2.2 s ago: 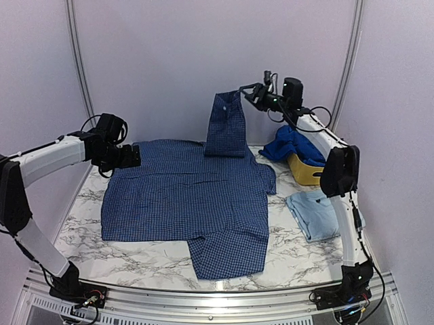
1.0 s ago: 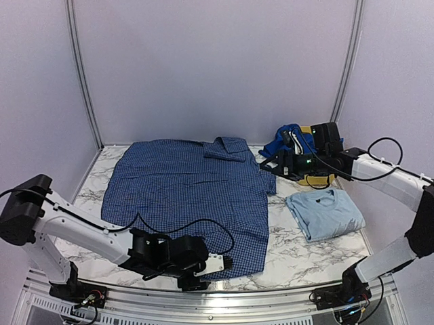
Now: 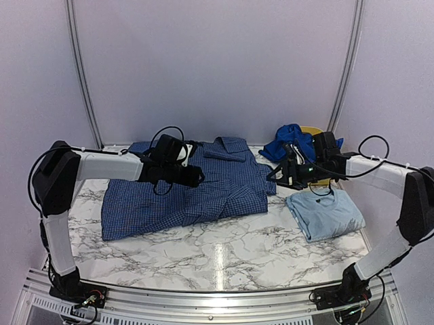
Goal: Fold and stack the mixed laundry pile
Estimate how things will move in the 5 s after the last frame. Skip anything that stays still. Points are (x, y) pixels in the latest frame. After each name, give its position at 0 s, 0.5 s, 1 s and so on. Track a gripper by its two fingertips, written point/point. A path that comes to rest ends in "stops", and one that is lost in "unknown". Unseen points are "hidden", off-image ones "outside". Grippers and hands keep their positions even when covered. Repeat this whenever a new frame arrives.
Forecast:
dark blue checked shirt: (185, 185) (185, 185) (185, 185) (185, 185) (191, 194) (193, 198) (193, 198) (193, 198) (193, 197) (194, 196) (195, 186)
robot's left gripper: (190, 176)/(204, 179) (192, 184)/(209, 184) (186, 194)/(198, 191) (196, 189)/(196, 189) (204, 239)/(215, 266) (122, 214)/(142, 200) (108, 256)/(120, 237) (100, 255)/(108, 238) (111, 236)/(114, 231) (112, 211)/(112, 211) (112, 190)/(112, 190)
robot's right gripper: (267, 178)/(276, 183) (260, 182)/(269, 187) (260, 184)/(269, 188) (260, 184)/(269, 189) (277, 193)/(286, 199) (271, 241)/(280, 244) (262, 254)/(268, 256) (262, 249)/(262, 249) (261, 242)/(261, 242) (260, 228)/(260, 228) (261, 184)/(261, 184)

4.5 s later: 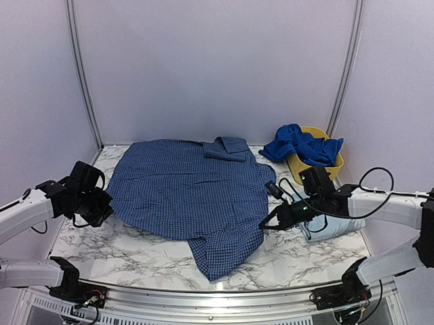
dark blue checked shirt: (194, 196) (195, 186) (193, 181) (193, 181) (193, 181) (191, 188) (191, 188) (191, 188) (189, 184) stops
robot's left gripper: (112, 211)/(112, 211) (112, 188)/(112, 188) (116, 181)/(116, 181) (114, 185)/(121, 176) (124, 187)/(136, 178) (120, 206)/(130, 197) (180, 203)/(199, 212) (213, 246)/(220, 260) (231, 219)/(231, 219) (192, 164)/(192, 164) (154, 191)/(163, 182)
robot's right gripper: (260, 226)/(260, 226) (260, 181)/(260, 181) (246, 158)/(247, 158) (244, 155)/(249, 158) (252, 176)/(257, 179) (244, 202)/(249, 203) (247, 176)/(255, 179) (273, 141)/(292, 144) (277, 149)/(291, 153) (261, 166)/(273, 168) (250, 176)/(260, 177)

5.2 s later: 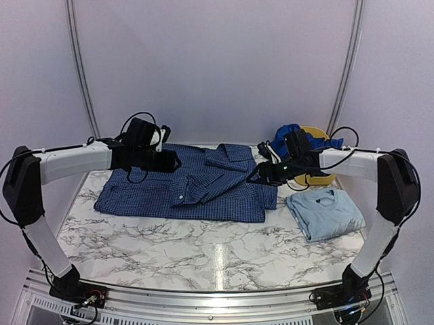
robot's left gripper: (167, 164)/(181, 165) (183, 195)/(194, 208) (180, 172)/(180, 172) (173, 119)/(173, 119) (194, 131)/(194, 131) (175, 155)/(175, 155) (159, 179)/(159, 179) (125, 173)/(137, 187) (120, 165)/(142, 167) (128, 204)/(140, 195) (138, 200)/(142, 196)
robot's right gripper: (247, 180)/(256, 182) (244, 184)/(253, 185) (244, 186)/(253, 188) (226, 186)/(234, 188) (217, 184)/(223, 186) (229, 193)/(234, 195) (234, 195)/(239, 197) (241, 195)/(246, 196) (242, 187)/(248, 188) (242, 191)/(248, 192) (247, 208)/(252, 209)

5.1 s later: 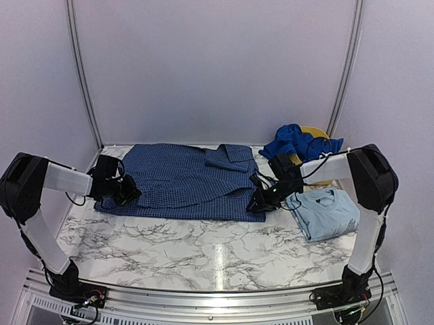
dark blue checked shirt: (188, 183) (187, 185) (186, 188) (186, 192) (187, 212) (187, 223) (187, 222) (189, 217) (191, 212) stops
robot's left gripper: (140, 193)/(140, 193) (122, 186)/(132, 181) (125, 176)/(140, 171) (119, 207)/(130, 203) (102, 222)/(124, 212) (112, 182)/(136, 177) (116, 185)/(140, 182) (110, 168)/(131, 161) (111, 169)/(126, 163) (118, 173)/(126, 171) (123, 169)/(123, 169)
robot's right gripper: (248, 210)/(253, 211) (249, 209)/(254, 210) (236, 181)/(241, 182) (236, 204)/(240, 204) (245, 214)/(252, 213) (241, 171)/(254, 169) (245, 178)/(249, 177) (246, 155)/(246, 155) (250, 99)/(250, 99) (245, 115)/(245, 115) (244, 116)/(244, 116)

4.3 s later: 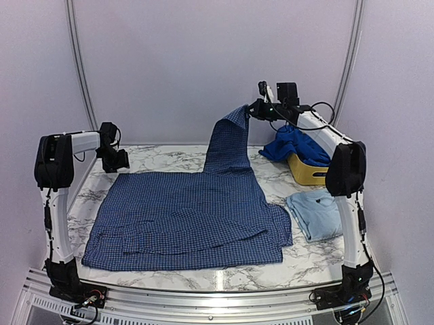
dark blue checked shirt: (191, 211) (191, 211) (191, 211) (191, 211) (191, 211) (189, 214) (188, 218) (189, 208) (187, 202) (185, 207) (186, 213)
robot's left gripper: (116, 171)/(128, 167) (122, 172)/(124, 172) (120, 163)/(121, 162) (116, 175)/(122, 173) (124, 173)/(124, 173) (118, 165)/(118, 165) (119, 193)/(119, 193) (124, 176)/(124, 176) (113, 158)/(113, 158) (104, 172)/(104, 172) (101, 185)/(101, 185)
robot's right gripper: (246, 110)/(246, 110) (245, 115)/(245, 115) (247, 111)/(247, 111) (241, 106)/(241, 106) (239, 107)/(239, 107) (244, 121)/(244, 121) (235, 195)/(235, 195) (245, 166)/(245, 166) (246, 140)/(246, 140) (261, 148)/(261, 148) (266, 179)/(266, 179)

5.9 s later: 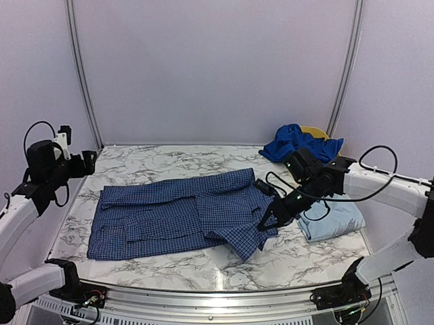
robot's left gripper: (73, 157)/(96, 154) (93, 185)/(112, 177) (93, 194)/(110, 183) (96, 200)/(113, 191) (100, 204)/(115, 196) (98, 197)/(111, 188) (98, 200)/(111, 189) (101, 199)/(110, 190) (101, 201)/(109, 193) (103, 195)/(111, 188) (103, 194)/(109, 188)
robot's right gripper: (259, 228)/(259, 228) (248, 216)/(248, 216) (251, 219)/(251, 219) (248, 205)/(248, 205) (245, 209)/(255, 210) (252, 184)/(263, 189) (246, 183)/(253, 187) (246, 184)/(252, 187) (247, 190)/(253, 193) (251, 190)/(251, 190) (252, 184)/(252, 184)

